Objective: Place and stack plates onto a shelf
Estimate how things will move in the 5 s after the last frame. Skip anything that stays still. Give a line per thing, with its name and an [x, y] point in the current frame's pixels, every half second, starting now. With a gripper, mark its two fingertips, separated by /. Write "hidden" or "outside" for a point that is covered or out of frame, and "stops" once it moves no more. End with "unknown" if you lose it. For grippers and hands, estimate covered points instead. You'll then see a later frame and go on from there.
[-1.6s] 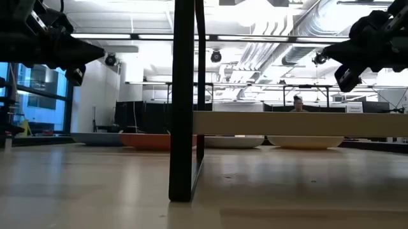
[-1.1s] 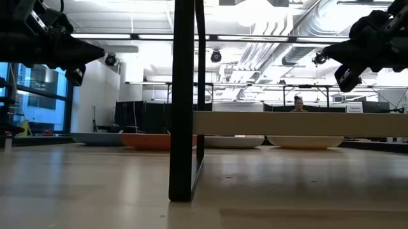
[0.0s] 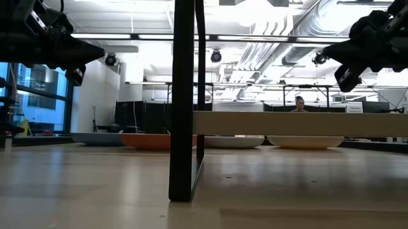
robot's right gripper: [326, 59]/[326, 59] [326, 59]/[326, 59] [326, 59]/[326, 59] [326, 58]/[326, 59] [326, 58]/[326, 59] [326, 59]/[326, 59] [326, 59]/[326, 59] [326, 58]/[326, 58] [322, 25]/[322, 25] [307, 30]/[307, 30] [262, 100]/[271, 110]

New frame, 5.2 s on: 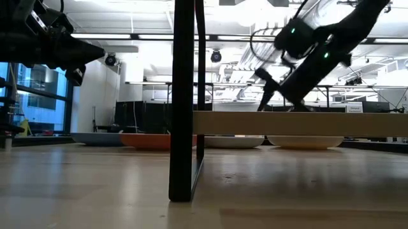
white plate: [232, 141] [232, 141] [221, 139] [228, 76] [300, 48] [363, 35] [386, 77] [402, 105] stops
red-orange plate: [159, 141] [159, 141] [155, 141] [136, 142] stops
robot's right gripper: [258, 123]/[269, 134] [248, 142]/[258, 153] [248, 146]/[249, 146] [261, 88]/[261, 88] [286, 67]/[286, 67] outside outside outside outside [315, 56]/[318, 67] [242, 42]/[245, 56]

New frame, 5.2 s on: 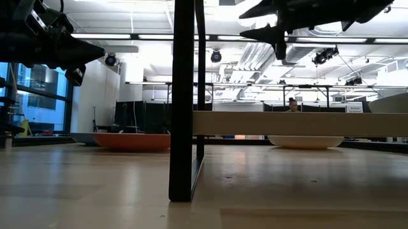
blue plate: [103, 139] [103, 139] [103, 139] [103, 139] [103, 139] [103, 139] [108, 114] [162, 67] [187, 72] [212, 77] [229, 78]
robot's left gripper: [106, 52]/[106, 52] [110, 17]/[110, 14] [100, 76]/[110, 70] [83, 119]/[90, 120] [89, 132]/[90, 135] [88, 139]/[87, 143] [100, 115]/[100, 115] [166, 51]/[166, 51] [197, 70]/[197, 70] [200, 79]/[200, 79] [204, 77]/[204, 77]
robot's right gripper: [240, 26]/[241, 40] [239, 28]/[242, 42] [239, 28]/[242, 42] [241, 36]/[243, 49] [241, 37]/[244, 50] [241, 38]/[244, 51] [241, 37]/[244, 50] [248, 25]/[250, 39] [251, 40]/[255, 54] [260, 67]/[267, 79] [257, 73]/[265, 84]

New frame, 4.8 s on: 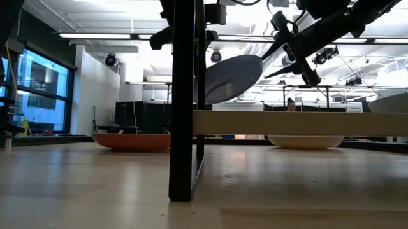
blue plate: [228, 80] [232, 76] [237, 73] [244, 72] [263, 80] [279, 90] [294, 94] [312, 90] [316, 86] [328, 79] [328, 79]
robot's left gripper: [203, 78]/[203, 78] [209, 75]/[209, 75] [209, 59]/[208, 60] [189, 8]/[189, 8] outside outside stops
robot's right gripper: [259, 70]/[266, 82] [260, 77]/[263, 81] [266, 85]/[266, 85] [272, 87]/[272, 87] [306, 87]/[306, 87] [303, 95]/[303, 95] [302, 101]/[302, 101] [310, 110]/[310, 110] [309, 102]/[309, 102] [297, 89]/[298, 98] [293, 69]/[295, 75]

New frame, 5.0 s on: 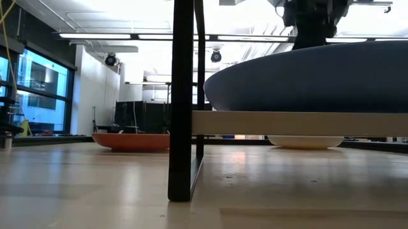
red-orange plate: [136, 142] [136, 142] [136, 142] [136, 142] [136, 142] [137, 142] [146, 130] [179, 86] [201, 78] [209, 86] [217, 90]
robot's left gripper: outside outside outside [129, 81]/[136, 75] [96, 123]/[110, 120] [90, 143]/[105, 141] [109, 132]/[109, 132] [149, 74]/[149, 74] [170, 77]/[170, 77] [176, 85]/[176, 85] [181, 87]/[183, 86]
robot's right gripper: [293, 69]/[295, 75] [259, 36]/[261, 47] [258, 31]/[259, 41] [258, 31]/[259, 41] [258, 35]/[260, 45] [258, 36]/[260, 45] [258, 35]/[260, 45] [253, 50]/[258, 60] [244, 72]/[249, 81] [241, 90]/[247, 98] [246, 103]/[246, 103]

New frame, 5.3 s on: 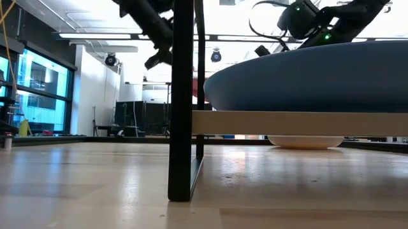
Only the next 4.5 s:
red-orange plate: [224, 89] [255, 63] [285, 38] [303, 22] hidden hidden hidden hidden hidden hidden
robot's left gripper: [189, 71]/[193, 68] [185, 6]/[186, 2] outside stops
robot's right gripper: [257, 106]/[257, 106] [302, 90]/[302, 90] [296, 66]/[296, 66] [358, 36]/[358, 36] outside outside outside outside [289, 38]/[291, 51] [255, 22]/[256, 36]

